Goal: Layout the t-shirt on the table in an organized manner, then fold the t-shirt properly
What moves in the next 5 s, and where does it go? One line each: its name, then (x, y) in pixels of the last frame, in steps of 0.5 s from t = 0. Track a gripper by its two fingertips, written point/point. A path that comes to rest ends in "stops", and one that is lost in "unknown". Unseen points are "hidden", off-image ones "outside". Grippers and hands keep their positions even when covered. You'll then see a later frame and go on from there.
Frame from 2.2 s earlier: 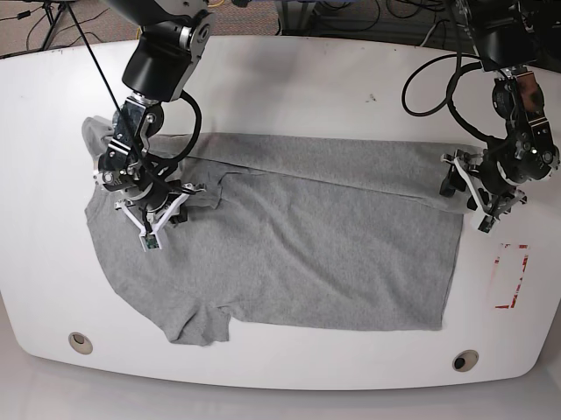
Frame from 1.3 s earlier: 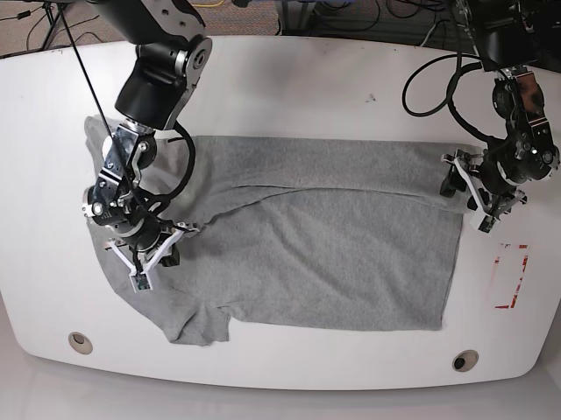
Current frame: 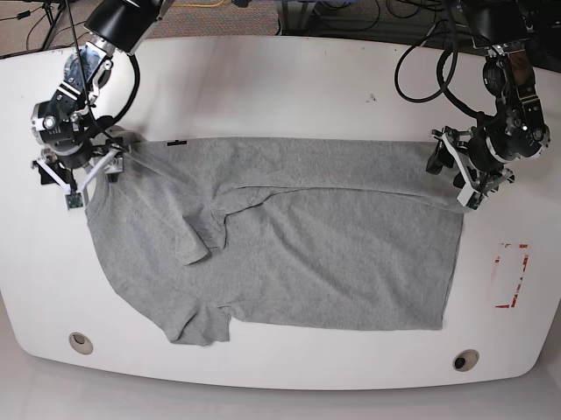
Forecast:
grey t-shirt: (273, 232) (274, 232) (275, 232) (275, 232) (275, 233) (275, 233) (274, 229) (281, 199) (286, 173) (286, 162) (286, 155)
robot's left gripper: (452, 189)/(430, 177) (450, 174)/(428, 163) (452, 181)/(430, 169) (472, 185)/(450, 176) (469, 179)/(447, 172) (473, 177)/(451, 172) (450, 171)/(449, 171) (468, 135)/(466, 134) (497, 116)/(495, 115) (499, 106)/(497, 105) (505, 107)/(493, 100)
robot's right gripper: (117, 190)/(79, 195) (100, 159)/(66, 159) (109, 154)/(76, 153) (104, 159)/(100, 159) (104, 159)/(100, 158) (104, 159)/(100, 158) (103, 159)/(100, 159) (91, 133)/(88, 133) (89, 102)/(85, 102) (93, 84)/(90, 84) (104, 75)/(94, 76)

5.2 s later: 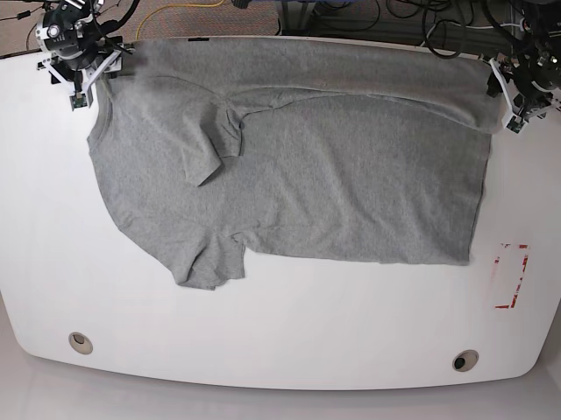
robot's left gripper: (510, 111)/(491, 99) (523, 147)/(500, 134) (516, 237)/(491, 228) (485, 278)/(463, 274) (475, 270)/(454, 266) (481, 263)/(460, 259) (473, 254)/(453, 252) (475, 261)/(456, 263) (476, 256)/(457, 259) (456, 256)/(454, 257) (447, 262)/(446, 262)
robot's right gripper: (110, 78)/(81, 82) (103, 108)/(69, 112) (111, 193)/(77, 196) (129, 251)/(101, 250) (143, 247)/(119, 244) (153, 243)/(129, 240) (144, 239)/(143, 239) (144, 239)/(143, 239) (144, 239)/(143, 239) (144, 238)/(143, 238) (137, 234)/(136, 234)

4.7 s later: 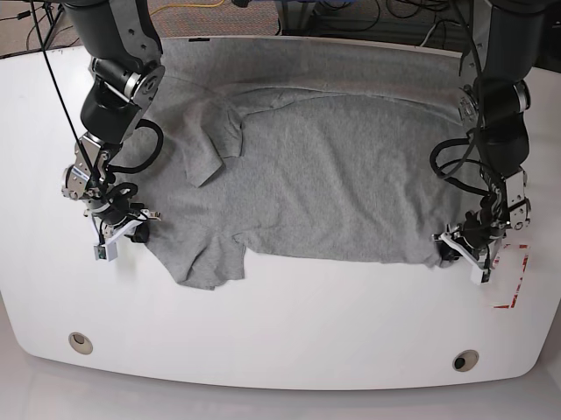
grey t-shirt: (287, 151) (284, 154) (280, 150) (276, 145) (265, 136) stops
robot's left gripper: (449, 260)/(447, 260) (449, 272)/(447, 272) (458, 269)/(456, 269) (481, 254)/(478, 253) (485, 226)/(483, 225) (482, 210)/(480, 209) (453, 245)/(430, 240) (423, 259)/(400, 252) (418, 250)/(396, 243) (423, 245)/(401, 236) (409, 232)/(388, 222)
robot's right gripper: (144, 238)/(143, 238) (127, 235)/(126, 235) (102, 242)/(101, 242) (83, 220)/(82, 220) (70, 183)/(69, 183) (85, 165)/(84, 165) (91, 165)/(90, 165) stops

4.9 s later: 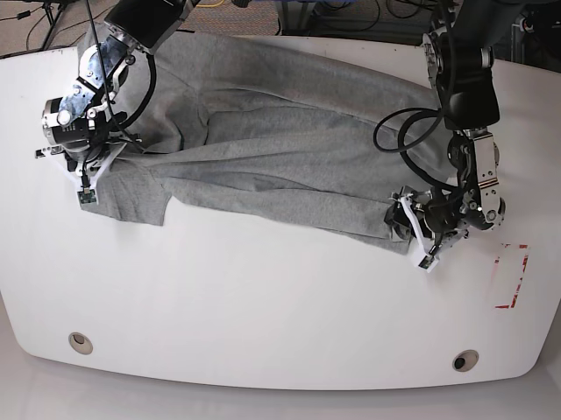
grey t-shirt: (265, 135) (265, 135) (265, 135) (274, 140) stops
robot's left gripper: (411, 238)/(389, 227) (404, 231)/(392, 224) (402, 230)/(399, 228) (449, 239)/(446, 238) (496, 233)/(493, 233) (485, 233)/(475, 230) (471, 231)/(451, 227) (458, 228)/(438, 222) (456, 222)/(436, 216) (453, 216)/(446, 213) (450, 218)/(449, 218)
robot's right gripper: (95, 166)/(94, 166) (95, 166)/(94, 166) (95, 169)/(94, 169) (105, 188)/(104, 188) (126, 199)/(125, 199) (124, 212)/(123, 212) stops

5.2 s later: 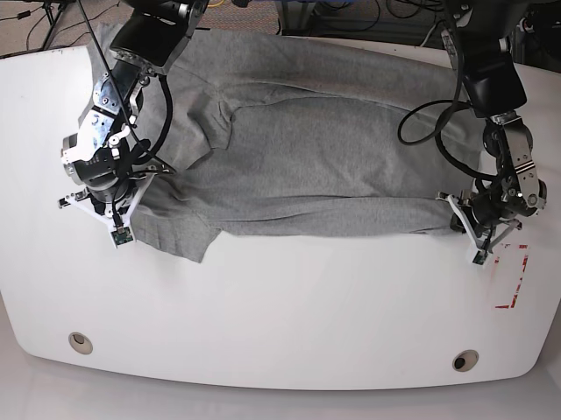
grey t-shirt: (277, 139) (280, 143) (282, 143) (290, 139) (299, 134) (303, 130) (303, 124) stops
robot's left gripper: (455, 230)/(453, 230) (468, 253)/(466, 253) (472, 256)/(470, 255) (496, 251)/(494, 251) (513, 250)/(511, 250) (519, 241)/(517, 241) (534, 209)/(532, 209) (531, 168)/(529, 167) (513, 179)/(504, 176) (496, 207)/(473, 201) (474, 205)/(453, 201)
robot's right gripper: (124, 210)/(123, 210) (123, 214)/(122, 215) (118, 225)/(116, 226) (114, 223)/(113, 223) (98, 217)/(97, 217) (99, 204)/(98, 204) (101, 185)/(100, 185) (107, 158)/(106, 159) (112, 156)/(111, 157) stops

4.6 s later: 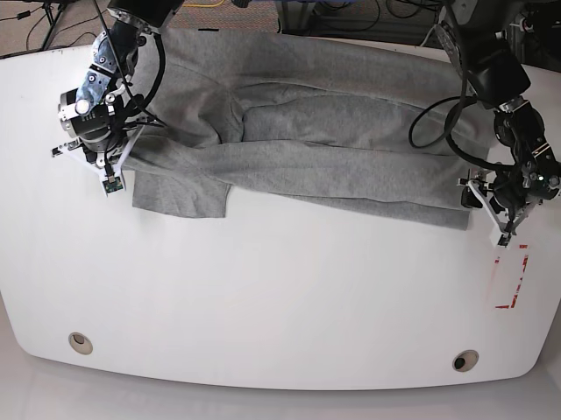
robot's left gripper: (490, 211)/(467, 206) (470, 208)/(448, 203) (467, 213)/(461, 211) (473, 211)/(463, 209) (473, 209)/(463, 206) (478, 210)/(458, 205) (471, 203)/(452, 199) (464, 203)/(460, 202) (472, 209)/(468, 208) (471, 209)/(468, 208) (476, 218)/(474, 218)

